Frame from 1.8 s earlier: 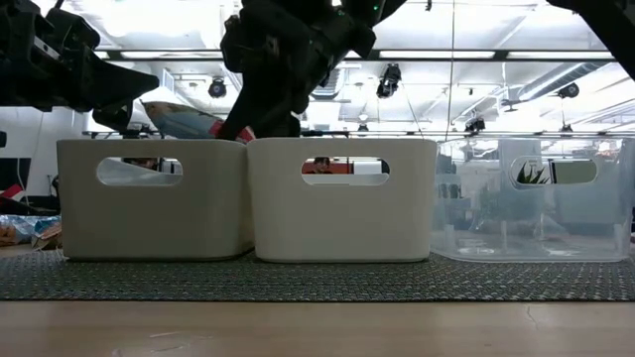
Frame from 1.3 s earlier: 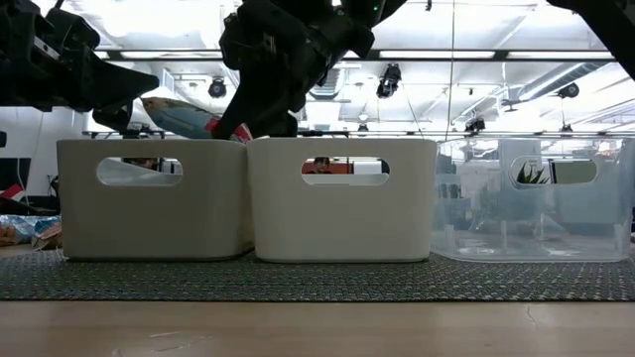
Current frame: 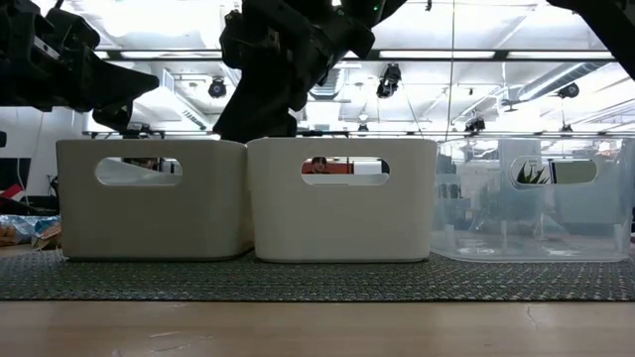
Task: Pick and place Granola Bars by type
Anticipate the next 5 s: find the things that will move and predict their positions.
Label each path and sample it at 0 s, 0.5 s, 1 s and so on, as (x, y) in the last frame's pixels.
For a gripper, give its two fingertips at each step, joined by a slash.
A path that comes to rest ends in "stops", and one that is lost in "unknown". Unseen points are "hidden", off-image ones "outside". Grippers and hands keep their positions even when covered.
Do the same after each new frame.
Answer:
robot's right gripper: (219, 133)/(222, 143) (230, 114)/(230, 114) (265, 84)/(265, 84) (331, 90)/(331, 90) (372, 83)/(372, 83) (464, 106)/(464, 106) (442, 118)/(442, 118) (393, 148)/(393, 148) (358, 166)/(363, 168) (378, 181)/(401, 184) (386, 193)/(412, 196)

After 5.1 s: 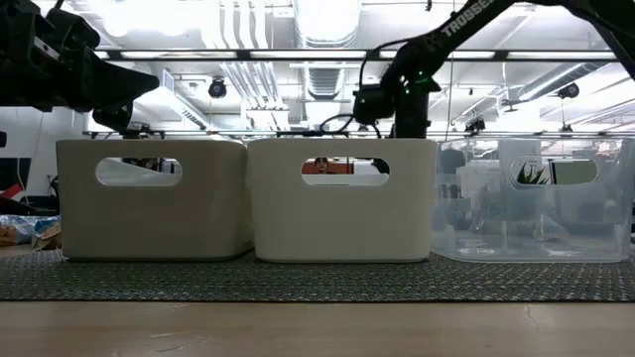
brown and yellow granola bar: hidden hidden hidden hidden hidden hidden hidden hidden (370, 171) (362, 160) (364, 125)
robot's right gripper: (392, 203)/(418, 205) (385, 220)/(412, 221) (385, 222)/(410, 224) (388, 227)/(412, 228) (387, 229)/(409, 230) (391, 230)/(407, 231) (392, 230)/(402, 230) (387, 213)/(394, 214) (374, 183)/(380, 185) (350, 161)/(356, 164) (352, 124)/(356, 127)

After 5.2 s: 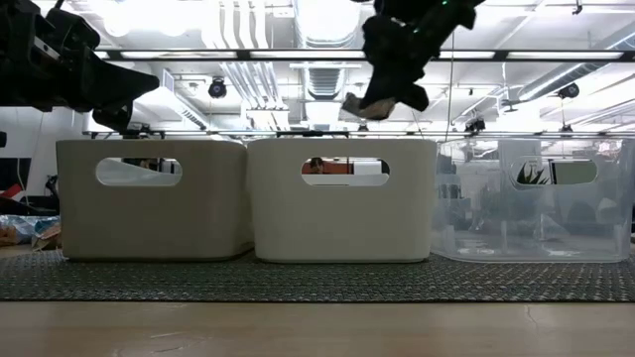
brown and yellow granola bar: (368, 107) (414, 104) (456, 107) (475, 123) (466, 141) (463, 149) (464, 161) (463, 175) (463, 186) (486, 222) (486, 222)
robot's right gripper: (363, 109)/(365, 113) (406, 100)/(407, 104) (454, 110)/(452, 114) (479, 128)/(473, 132) (465, 151)/(459, 154) (460, 159)/(454, 161) (459, 164)/(453, 166) (462, 186)/(456, 187) (458, 184)/(451, 185) (458, 183)/(448, 185) (446, 135)/(433, 140)

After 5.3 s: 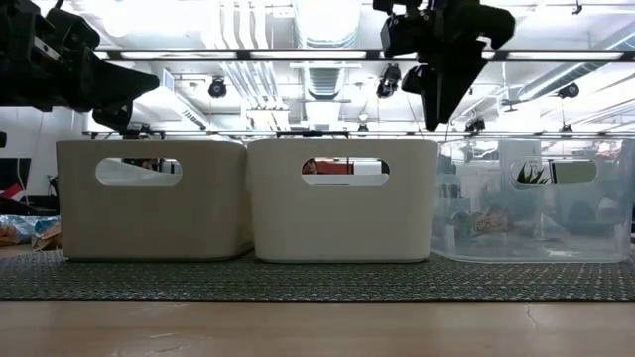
robot's right gripper: (441, 124)/(431, 130) (450, 138)/(450, 142) (449, 145)/(453, 149) (467, 162)/(473, 164) (474, 168)/(482, 169) (485, 177)/(495, 177) (483, 183)/(489, 182) (489, 205)/(494, 204) (490, 215)/(495, 213) (485, 220)/(490, 218) (478, 224)/(485, 222)

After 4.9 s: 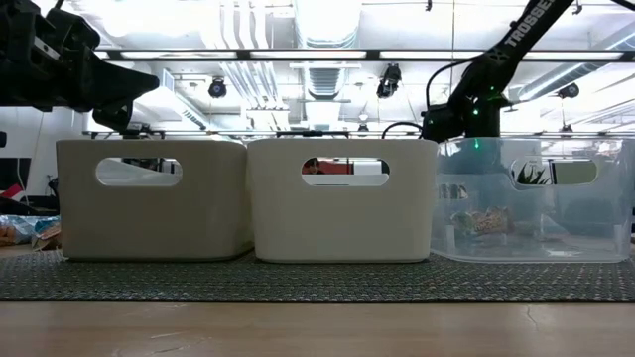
blue and white granola bar: hidden hidden hidden hidden hidden hidden hidden hidden (395, 131) (384, 118) (376, 109)
robot's right gripper: (478, 223)/(485, 221) (477, 226)/(484, 224) (485, 234)/(492, 231) (485, 234)/(491, 231) (486, 233)/(489, 232) (488, 231)/(491, 230) (473, 218)/(476, 218) (431, 180)/(434, 180) (381, 128)/(384, 129) (368, 112)/(370, 114) (357, 100)/(359, 102)

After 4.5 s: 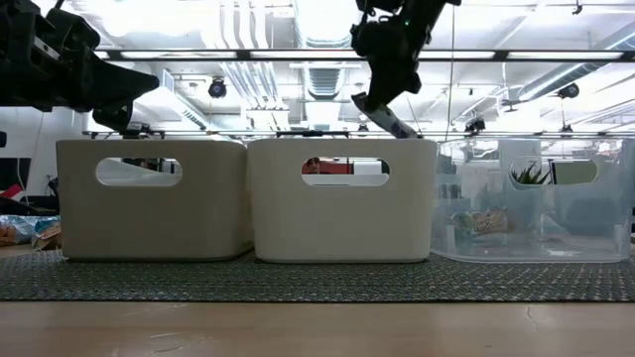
blue and white granola bar: (384, 118) (376, 109) (345, 96) (334, 112) (339, 145) (337, 162) (333, 167) hidden hidden hidden hidden
robot's right gripper: (368, 112)/(370, 114) (357, 100)/(359, 102) (328, 86)/(329, 88) (313, 101)/(313, 105) (322, 138)/(322, 141) (315, 155)/(315, 158) (311, 160)/(311, 162) (311, 164)/(312, 169) (308, 133)/(310, 141) (322, 89)/(322, 91) (378, 92)/(378, 92)

